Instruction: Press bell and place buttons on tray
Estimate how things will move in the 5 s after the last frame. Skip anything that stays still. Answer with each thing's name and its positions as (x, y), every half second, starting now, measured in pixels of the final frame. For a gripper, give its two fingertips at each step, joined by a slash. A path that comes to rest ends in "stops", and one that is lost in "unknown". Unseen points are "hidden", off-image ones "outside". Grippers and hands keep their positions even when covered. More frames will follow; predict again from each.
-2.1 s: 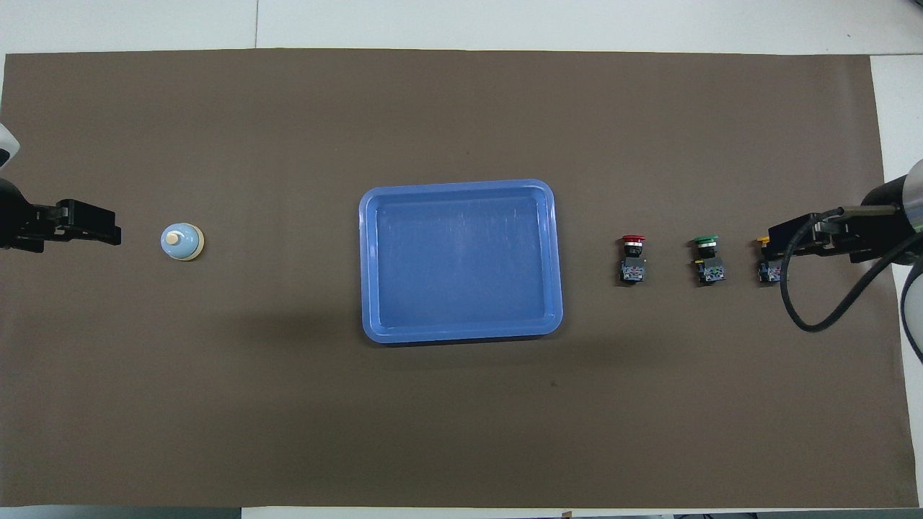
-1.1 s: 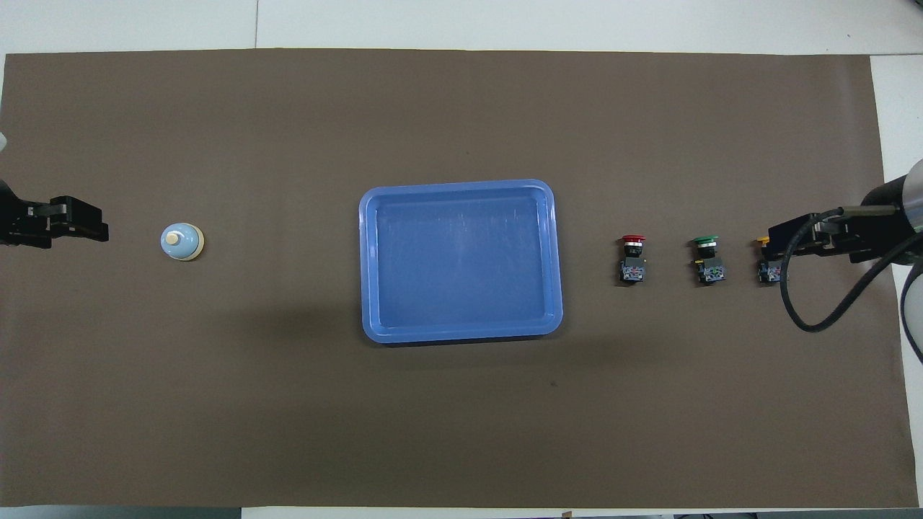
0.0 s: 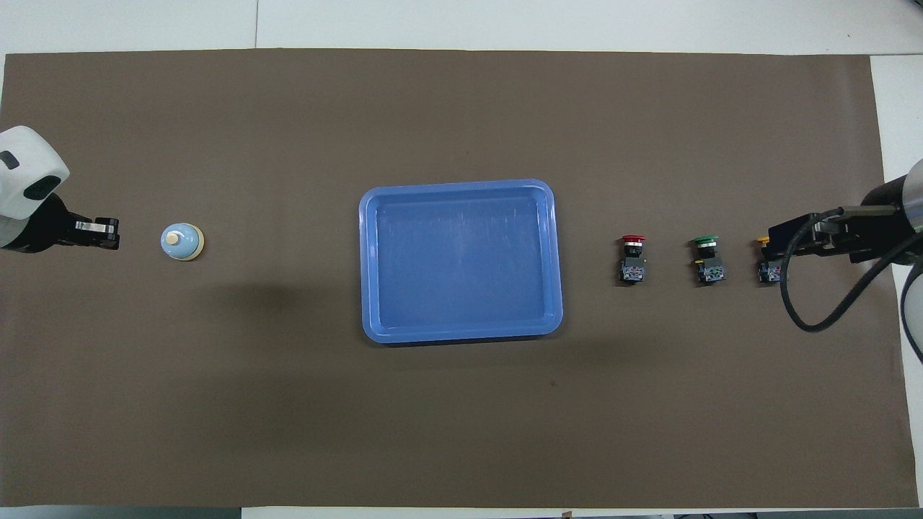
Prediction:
robot's left gripper: (112, 240)/(112, 240) (145, 227)/(144, 227) (167, 231)/(167, 231) (155, 231)/(154, 231) (110, 214)/(47, 213) (97, 227)/(26, 226) (83, 235)/(9, 235) (84, 245)/(8, 248) stops

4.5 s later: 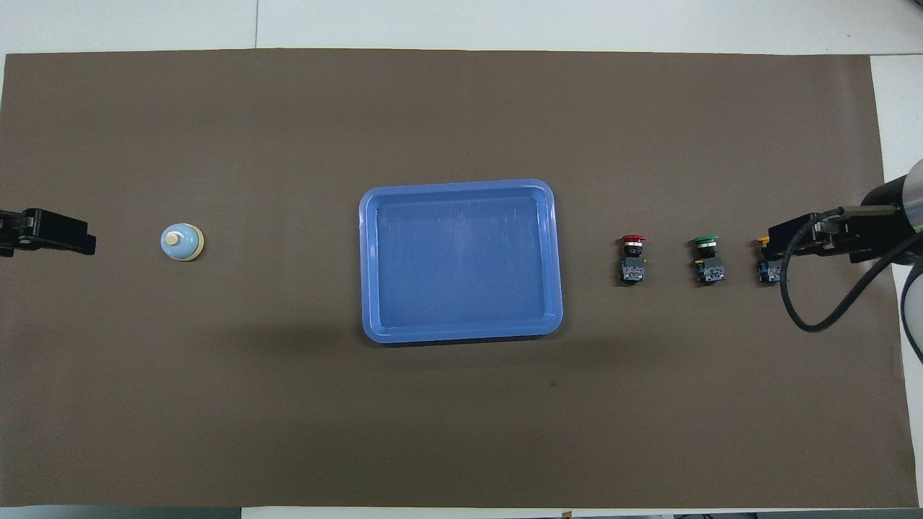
robot's right gripper: (852, 252)/(774, 251) (852, 252)/(774, 251) (852, 252)/(774, 251) (852, 252)/(774, 251) (852, 252)/(774, 251) (852, 252)/(774, 251) (866, 245)/(789, 244) (851, 241)/(790, 243) (816, 240)/(762, 244) (808, 257)/(757, 263) (786, 261)/(763, 264)

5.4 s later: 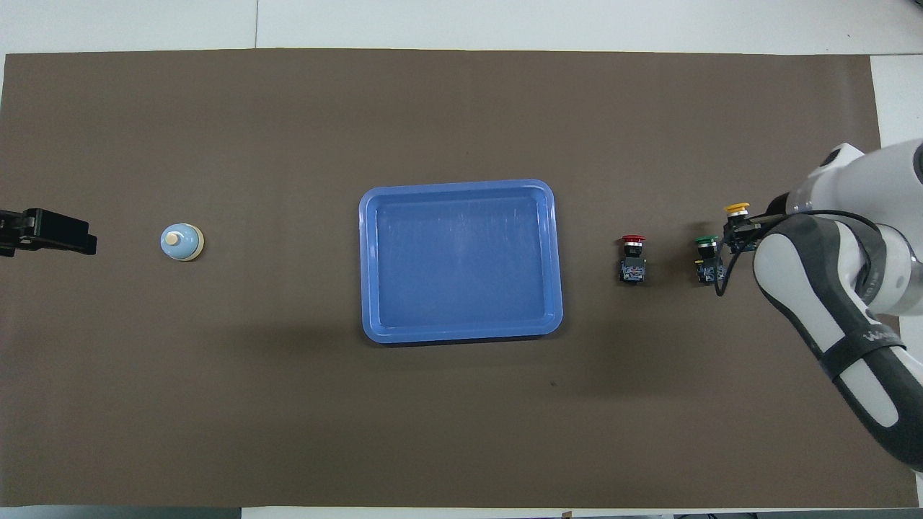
yellow-capped push button: (740, 229) (593, 218) hidden (515, 268) (515, 268) (515, 268) (515, 268) (515, 268) (515, 268) (515, 268) hidden
green-capped push button: (708, 259) hidden (708, 259) (708, 259) hidden (708, 259) (708, 259) (708, 259) (706, 259) (694, 230) (568, 220)
robot's right gripper: (752, 233)/(730, 236) (590, 230)/(565, 231) (536, 258)/(514, 258) (530, 269)/(508, 269) (561, 261)/(509, 260) (713, 226)/(656, 228) (733, 244)/(681, 246) (738, 255)/(688, 259) (717, 262)/(692, 264) (712, 237)/(690, 241) (570, 226)/(546, 227)

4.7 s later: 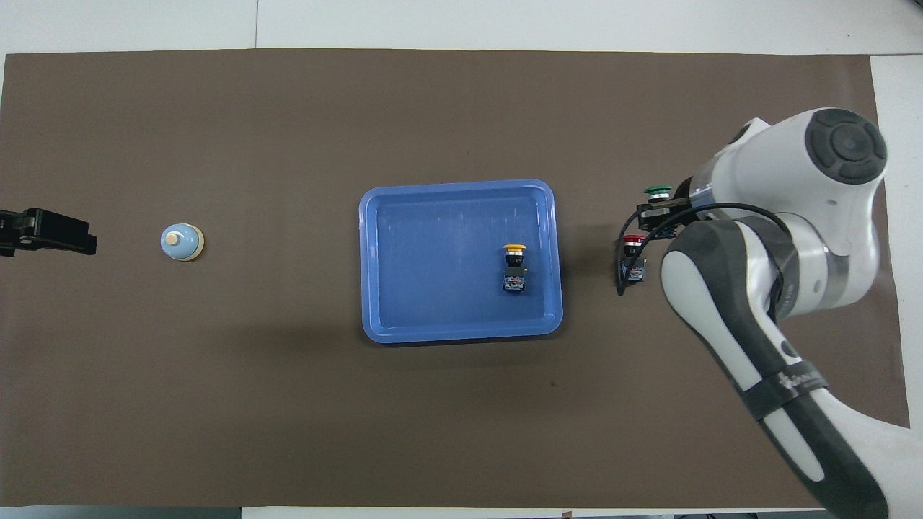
green-capped push button: (660, 213) (502, 225) hidden hidden hidden (467, 268) (467, 268) (467, 268) (467, 268) (467, 268) hidden
red-capped push button: (633, 259) hidden hidden (633, 259) (633, 259) (633, 259) (633, 259) (633, 259) (630, 252) (557, 235) hidden
robot's right gripper: (666, 219)/(642, 221) (510, 233)/(486, 233) (477, 256)/(455, 256) (479, 272)/(457, 272) (518, 255)/(464, 255) (647, 238)/(593, 230) (660, 268)/(610, 258) (658, 272)/(613, 264) (642, 266)/(621, 263) (598, 230)/(572, 228) (467, 254)/(443, 253)

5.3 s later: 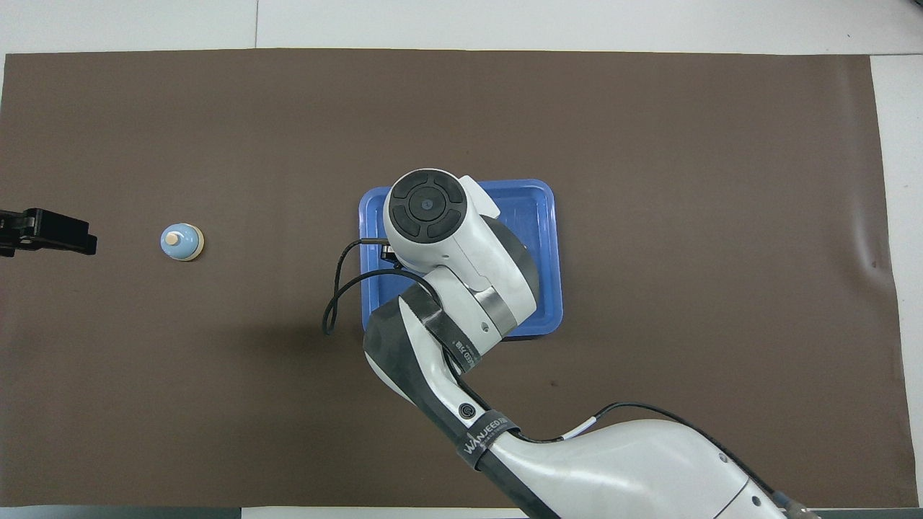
robot's left gripper: (86, 245)/(10, 248) (86, 245)/(10, 248) (86, 245)/(10, 248) (86, 245)/(10, 248) (86, 245)/(10, 248) (86, 245)/(10, 248) (86, 245)/(10, 248) (86, 245)/(10, 248) (86, 245)/(10, 248) (82, 243)/(33, 245) (87, 241)/(86, 241)
robot's right gripper: (445, 262)/(421, 261) (440, 272)/(417, 271) (434, 280)/(412, 278) (441, 285)/(414, 283) (479, 259)/(421, 253) (652, 212)/(580, 212) (790, 230)/(714, 232) (851, 232)/(773, 231) (873, 248)/(792, 246) stops

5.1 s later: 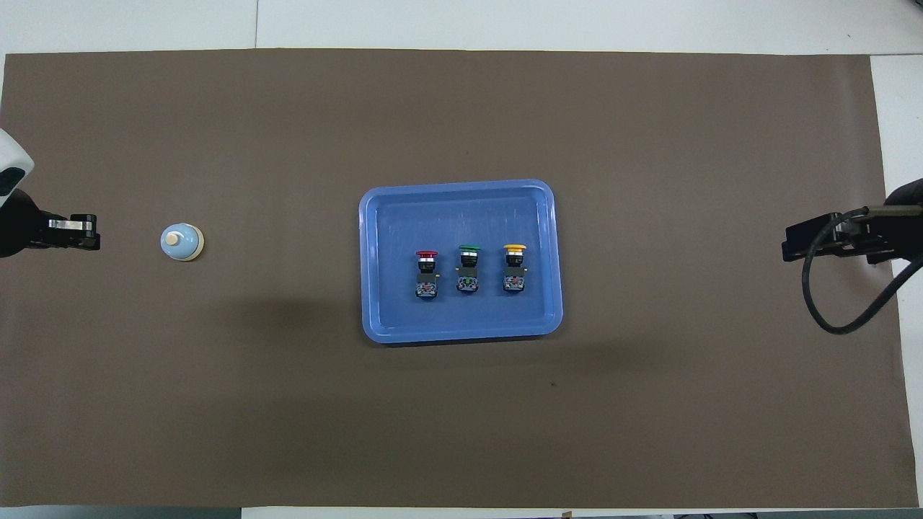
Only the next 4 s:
robot's left gripper: (93, 240)/(92, 241) (144, 228)/(144, 228) (162, 224)/(162, 225) (172, 237)/(171, 237) (140, 226)/(139, 226) (107, 234)/(75, 236) (97, 264)/(24, 270) (97, 264)/(25, 270) (102, 260)/(31, 266)

